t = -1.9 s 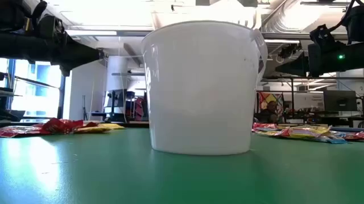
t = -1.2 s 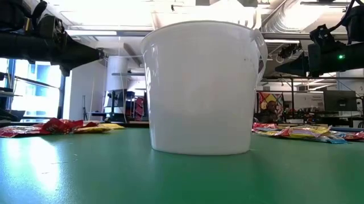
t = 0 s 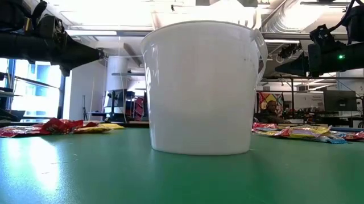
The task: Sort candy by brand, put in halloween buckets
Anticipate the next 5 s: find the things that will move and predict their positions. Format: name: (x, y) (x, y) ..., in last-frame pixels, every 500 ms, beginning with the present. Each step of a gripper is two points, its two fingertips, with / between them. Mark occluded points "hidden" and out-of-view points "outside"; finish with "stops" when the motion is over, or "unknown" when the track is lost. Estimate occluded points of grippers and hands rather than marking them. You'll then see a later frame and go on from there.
robot's left gripper: (99, 57)/(99, 53) (99, 57)/(99, 53) (99, 57)/(99, 53) (99, 57)/(99, 53) (99, 57)/(99, 53) (99, 57)/(99, 53) (100, 55)/(99, 52) (99, 50)/(99, 46) stops
robot's right gripper: (276, 70)/(276, 70) (276, 70)/(276, 70) (276, 71)/(276, 71) (277, 71)/(277, 71) (277, 70)/(277, 70) (277, 63)/(277, 63) (275, 53)/(275, 53) (266, 66)/(266, 66) (259, 85)/(264, 87) (261, 105)/(269, 106) (256, 111)/(264, 112)

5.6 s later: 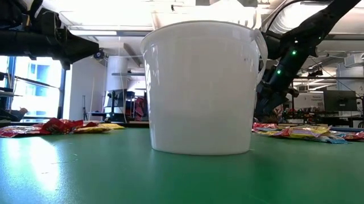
small blue and white candy packet: hidden hidden hidden hidden hidden hidden hidden hidden (262, 125) (265, 115) hidden
robot's right gripper: (256, 113)/(263, 113) (254, 112)/(261, 112) (243, 105)/(248, 105) (237, 101)/(242, 102) (245, 107)/(246, 108) (263, 118)/(270, 118) (263, 126)/(272, 125) (261, 134)/(271, 132) (265, 134)/(267, 134) (269, 119)/(270, 119) (243, 88)/(244, 89)

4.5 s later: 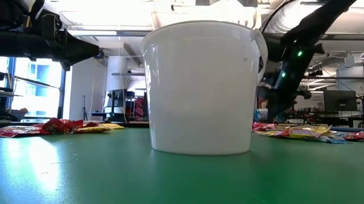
robot's left gripper: (100, 52)/(99, 49) (100, 51)/(99, 48) (100, 51)/(99, 48) (100, 51)/(99, 48) (100, 51)/(99, 48) (100, 51)/(99, 48) (100, 52)/(99, 49) (102, 61)/(102, 58) (107, 59)/(107, 59) (109, 74)/(109, 74) (99, 99)/(100, 100)
robot's right gripper: (269, 119)/(270, 119) (243, 88)/(244, 89) (206, 71)/(207, 71) (200, 96)/(200, 96) (200, 103)/(201, 104) (193, 96)/(195, 97) (178, 71)/(178, 71) (205, 50)/(205, 50) (229, 63)/(229, 63) (231, 67)/(231, 67) (230, 66)/(230, 66)

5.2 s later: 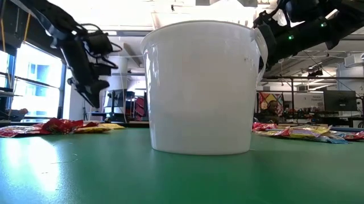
small brown candy bar: (91, 124) (91, 124) (91, 124) (91, 124) (90, 123) (85, 120) (94, 117) (99, 120) (101, 125) stops
robot's left gripper: (95, 106)/(98, 107) (96, 113)/(102, 117) (100, 117)/(105, 122) (101, 118)/(106, 122) (102, 119)/(104, 121) (101, 119)/(101, 119) (109, 104)/(109, 104) (119, 85)/(119, 85) (113, 98)/(114, 98) (101, 118)/(102, 123) (98, 124)/(98, 130)

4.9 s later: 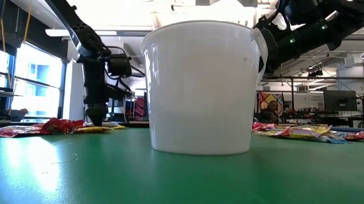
small brown candy bar: (101, 125) (101, 125) (102, 117) (104, 109) (105, 104) hidden hidden hidden hidden hidden hidden
robot's left gripper: (99, 122)/(99, 129) (98, 125)/(98, 131) (99, 125)/(99, 128) (98, 114)/(99, 117) (108, 99)/(109, 100) (139, 68)/(140, 68) (169, 61)/(169, 61) (190, 78)/(190, 79) (189, 97)/(188, 98) (190, 100)/(189, 101) (192, 102)/(191, 103)

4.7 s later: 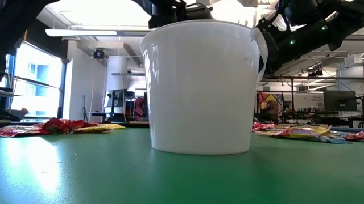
yellow candy packet: (307, 132) (307, 132) (307, 132) (307, 132) (307, 132) (307, 132) (307, 132) (309, 132) (313, 132) (316, 132) (316, 132)
robot's left gripper: (192, 103)/(191, 104) (194, 98)/(193, 99) (199, 70)/(200, 70) (209, 65)/(211, 65) (203, 49)/(204, 46) (174, 44)/(173, 39) (151, 62)/(148, 57) (139, 74)/(138, 73) stops
robot's right gripper: (233, 74)/(233, 74) (234, 77)/(234, 77) (236, 79)/(236, 79) (236, 80)/(236, 80) (237, 83)/(237, 83) (237, 84)/(237, 84) (240, 87)/(240, 87) (278, 116)/(280, 119) (302, 130)/(304, 131) (308, 128)/(310, 130) (315, 119)/(315, 121)

